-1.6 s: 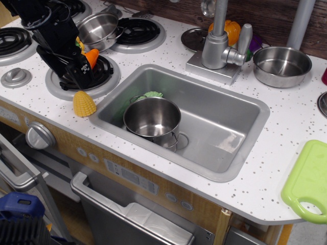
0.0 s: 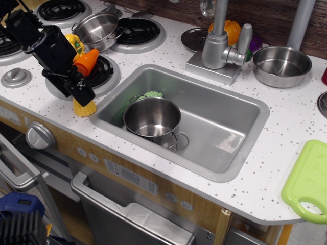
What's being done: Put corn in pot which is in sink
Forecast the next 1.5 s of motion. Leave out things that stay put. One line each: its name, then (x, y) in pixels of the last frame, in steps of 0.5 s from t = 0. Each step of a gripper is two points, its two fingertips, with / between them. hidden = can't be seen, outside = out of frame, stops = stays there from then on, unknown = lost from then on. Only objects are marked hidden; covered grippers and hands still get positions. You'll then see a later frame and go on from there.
black robot gripper: (87, 104)/(68, 95) (89, 106)/(71, 98) (95, 115)/(79, 106) (97, 111)/(81, 102)

